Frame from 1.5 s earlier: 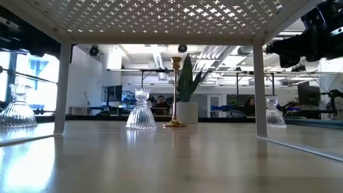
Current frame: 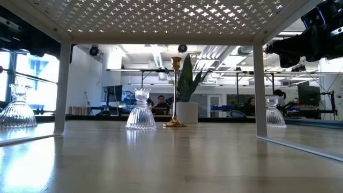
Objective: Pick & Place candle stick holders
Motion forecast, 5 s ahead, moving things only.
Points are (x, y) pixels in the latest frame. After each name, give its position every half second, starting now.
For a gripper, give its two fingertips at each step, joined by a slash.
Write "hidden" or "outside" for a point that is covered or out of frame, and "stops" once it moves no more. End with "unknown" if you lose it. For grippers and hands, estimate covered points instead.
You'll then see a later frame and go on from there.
right gripper: (270, 48)/(265, 49) (270, 48)/(265, 49) (270, 48)/(265, 49) (270, 48)/(265, 49) (270, 48)/(265, 49) (270, 45)/(265, 46) (269, 39)/(264, 41) (268, 35)/(263, 36) outside outside outside

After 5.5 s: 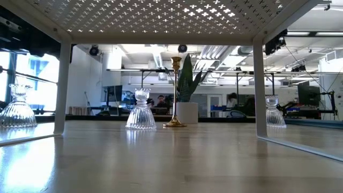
right gripper: (259, 54)/(268, 55) (265, 78)/(276, 79) (267, 84)/(277, 85) (265, 86)/(274, 87) (266, 90)/(275, 90) (267, 95)/(277, 94) (267, 98)/(277, 97) (266, 99)/(276, 97) (268, 103)/(278, 100) (269, 103)/(278, 101) (270, 106)/(279, 104)

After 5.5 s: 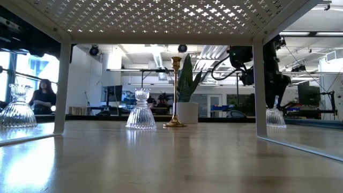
ribbed clear glass candle holder: (274, 113) (275, 112) (276, 112) (289, 91) hidden hidden hidden hidden hidden hidden hidden
right gripper: (271, 108)/(279, 107) (273, 108)/(279, 106) (275, 108)/(279, 106) (288, 86)/(292, 85) outside outside outside outside outside outside outside

